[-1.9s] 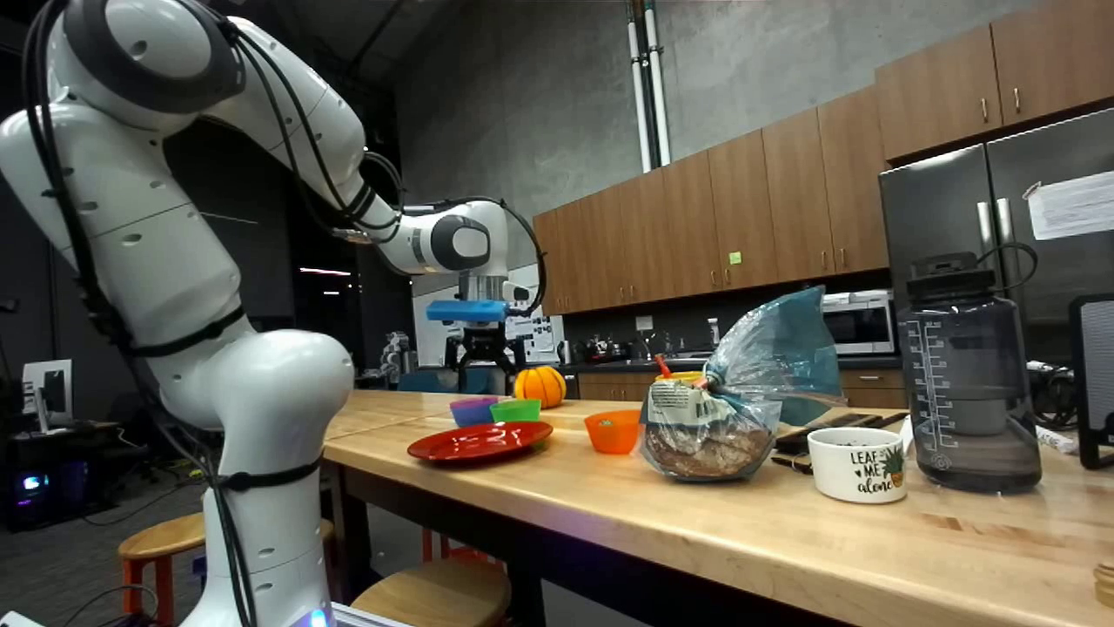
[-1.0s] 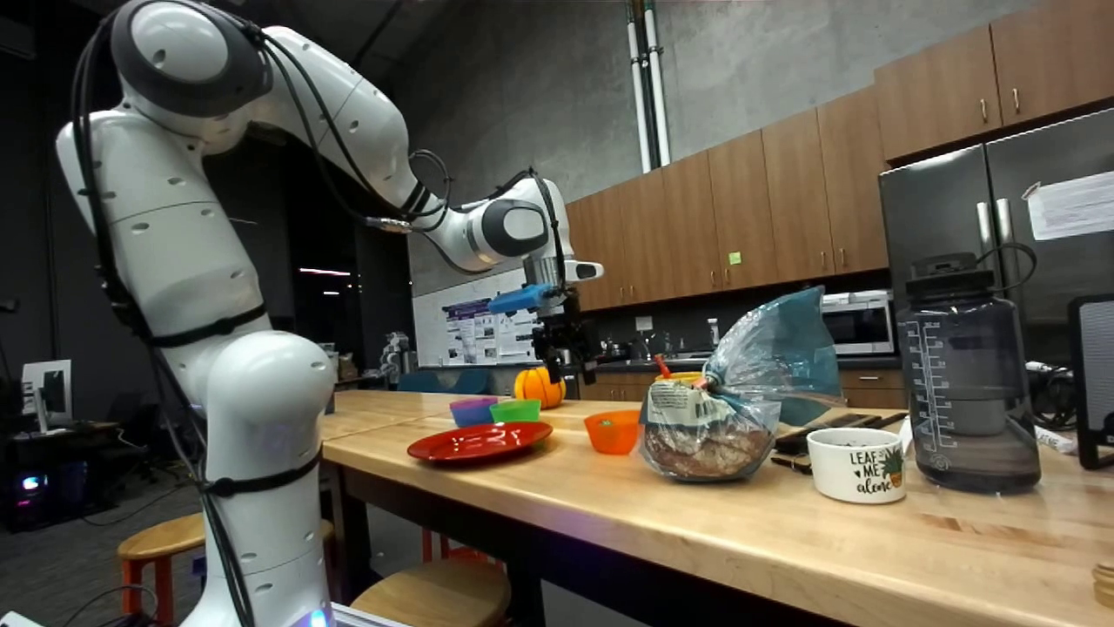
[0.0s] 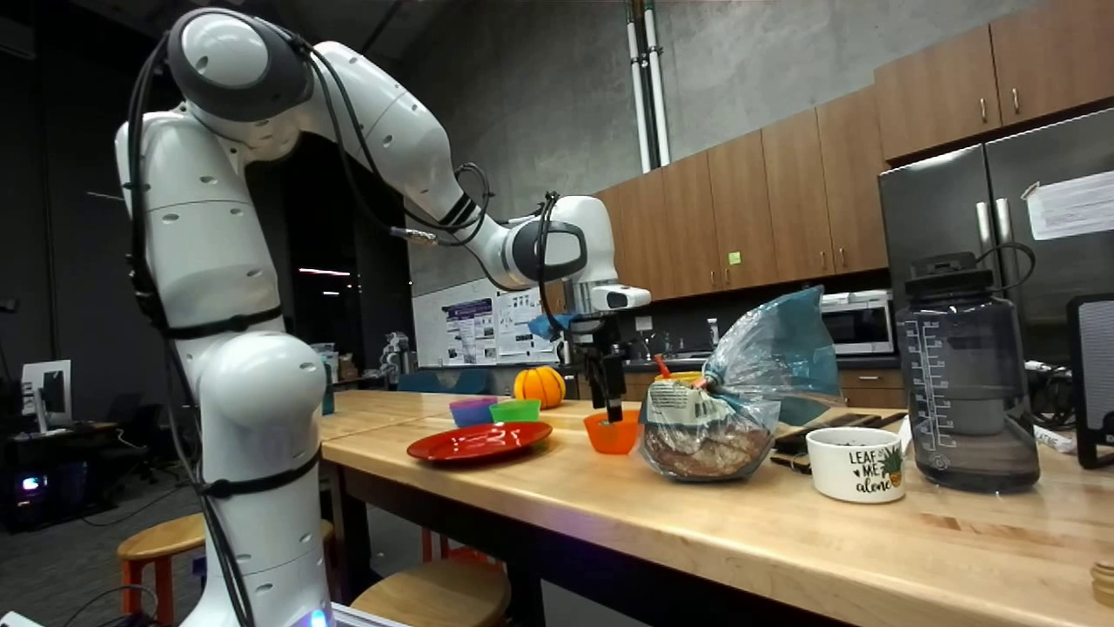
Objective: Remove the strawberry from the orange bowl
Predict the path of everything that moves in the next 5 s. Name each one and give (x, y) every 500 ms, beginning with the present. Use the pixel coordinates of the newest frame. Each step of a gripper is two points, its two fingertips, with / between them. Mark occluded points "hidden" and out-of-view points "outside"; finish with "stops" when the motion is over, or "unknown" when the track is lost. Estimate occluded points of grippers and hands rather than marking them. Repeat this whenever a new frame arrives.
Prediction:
gripper: (616, 422)/(600, 410) (623, 424)/(607, 411) (621, 437)/(606, 424) (621, 436)/(614, 430) (621, 410)/(620, 409) (606, 417)/(597, 412) stops

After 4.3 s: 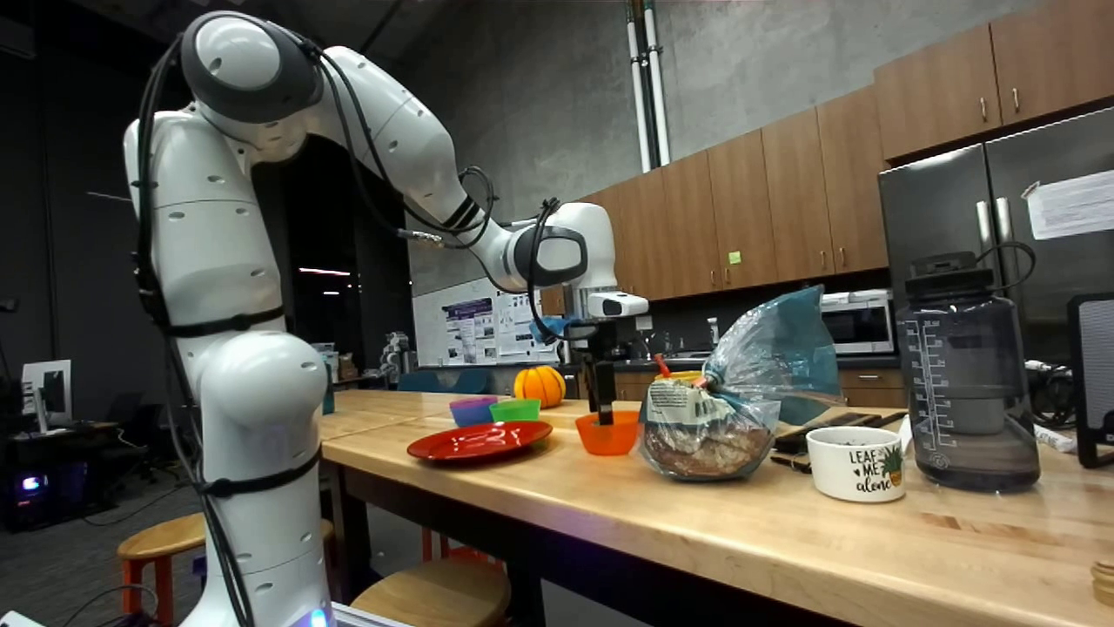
red toy strawberry: (601, 435) (600, 435) (599, 435) (599, 435) (597, 435) (597, 435) (595, 423) (582, 368) (569, 368) (570, 398) (575, 416)
gripper: (607, 428)/(597, 414) (600, 429)/(589, 417) (608, 426)/(598, 414) (609, 429)/(599, 416) (605, 436)/(595, 424) (603, 442)/(597, 435) (606, 429)/(600, 422) (600, 369)/(590, 366) (582, 362)/(567, 360) (585, 400)/(570, 397) (590, 419)/(573, 416)

